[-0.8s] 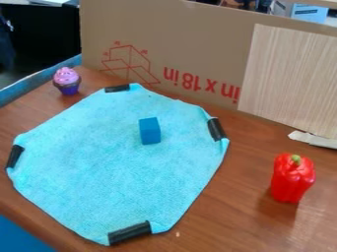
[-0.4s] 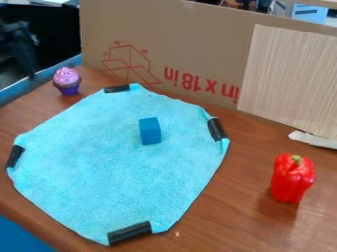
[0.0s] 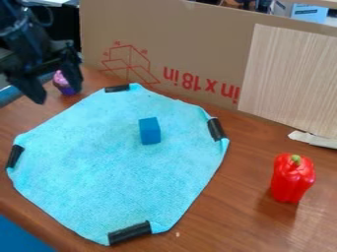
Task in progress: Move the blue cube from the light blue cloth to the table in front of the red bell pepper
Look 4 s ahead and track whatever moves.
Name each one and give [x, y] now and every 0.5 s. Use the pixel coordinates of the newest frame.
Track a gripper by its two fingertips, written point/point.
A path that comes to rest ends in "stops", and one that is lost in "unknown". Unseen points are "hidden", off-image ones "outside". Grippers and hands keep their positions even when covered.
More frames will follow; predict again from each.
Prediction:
blue cube: [150, 131] [150, 131] [150, 131] [150, 131] [150, 132] [153, 139] [172, 171] [190, 203] [209, 236]
black robot gripper: [42, 104]/[79, 93] [85, 119]/[124, 110] [116, 130]/[154, 123] [132, 135]/[168, 128] [136, 138]/[166, 132] [142, 148]/[167, 144] [158, 178]/[187, 178] [174, 209]/[207, 213] [190, 239]/[227, 248]

